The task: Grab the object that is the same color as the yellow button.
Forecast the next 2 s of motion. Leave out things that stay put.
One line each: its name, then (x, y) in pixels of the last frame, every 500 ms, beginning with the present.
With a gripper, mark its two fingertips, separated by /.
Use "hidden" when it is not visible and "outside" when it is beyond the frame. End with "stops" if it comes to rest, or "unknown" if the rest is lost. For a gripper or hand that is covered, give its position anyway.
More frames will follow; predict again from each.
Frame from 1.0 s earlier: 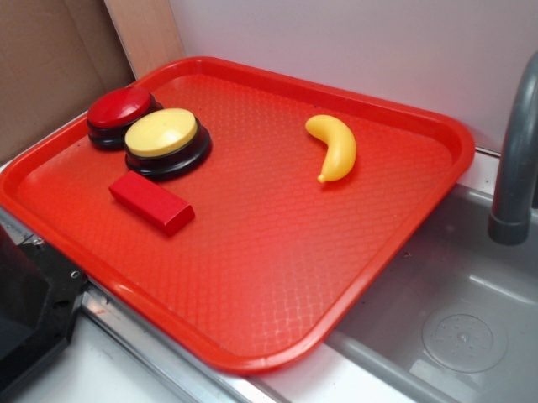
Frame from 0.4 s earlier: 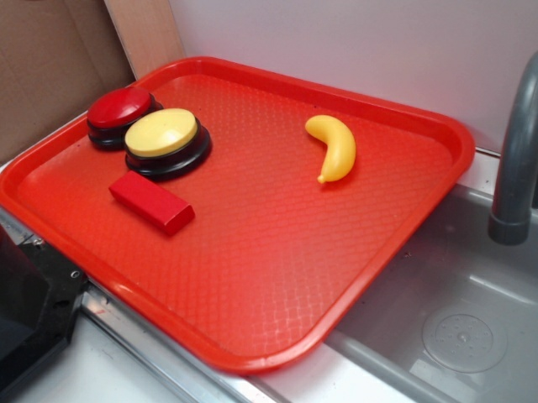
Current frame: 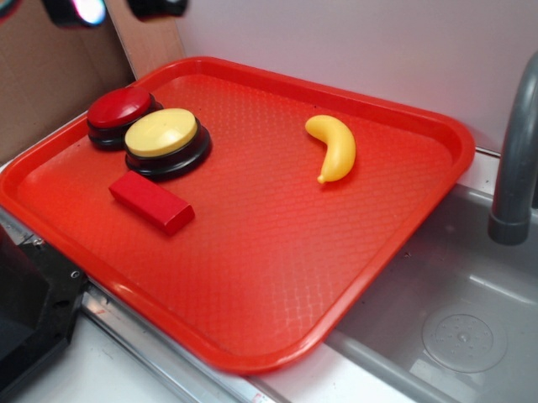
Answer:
yellow toy banana: (336, 147) (336, 147) (336, 147) (336, 146) (326, 137)
robot's right gripper: (115, 31)/(180, 21) (248, 97)/(322, 83) (300, 141)/(370, 132) (323, 163)/(389, 157) (325, 153)/(367, 156)

